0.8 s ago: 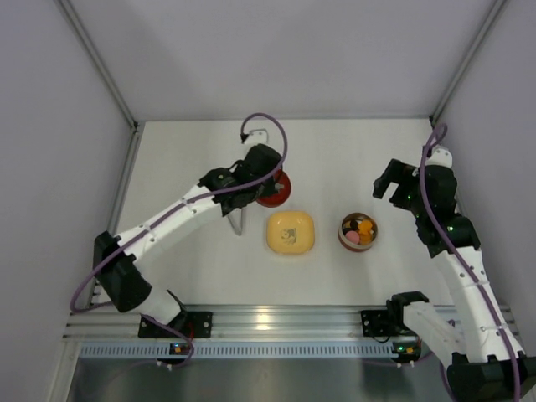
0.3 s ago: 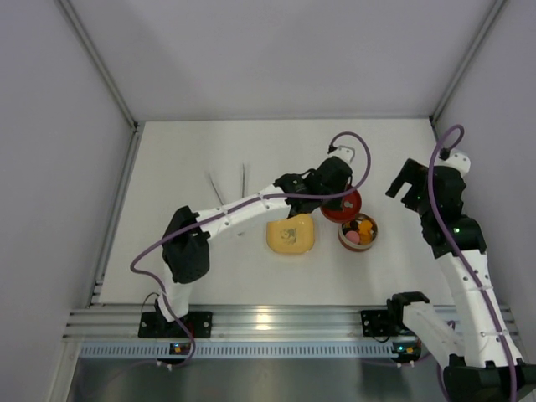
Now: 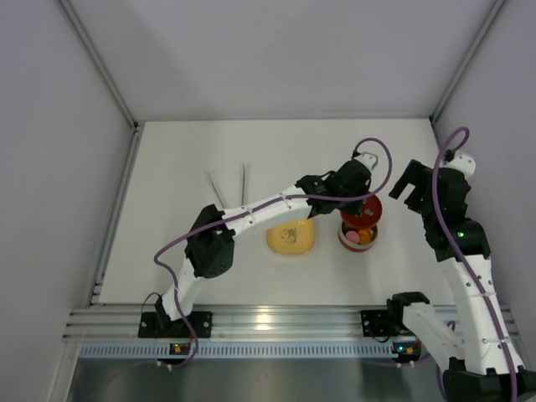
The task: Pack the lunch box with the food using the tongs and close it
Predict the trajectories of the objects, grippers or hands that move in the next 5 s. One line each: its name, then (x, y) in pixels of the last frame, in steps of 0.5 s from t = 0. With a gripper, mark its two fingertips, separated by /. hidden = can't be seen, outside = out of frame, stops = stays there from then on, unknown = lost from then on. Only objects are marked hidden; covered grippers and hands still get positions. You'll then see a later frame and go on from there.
round red lid: (361, 210) (361, 221) (359, 228) (360, 228) (361, 227) (364, 225) (366, 224) (365, 224) (358, 219) stops
left gripper: (359, 214)/(364, 209) (358, 224)/(363, 220) (356, 231)/(362, 228) (357, 231)/(363, 227) (358, 230)/(363, 226) (358, 227)/(363, 223) (360, 225)/(365, 221) (363, 228)/(372, 223) (361, 224)/(369, 219) (356, 219)/(364, 212) (346, 210)/(355, 201)

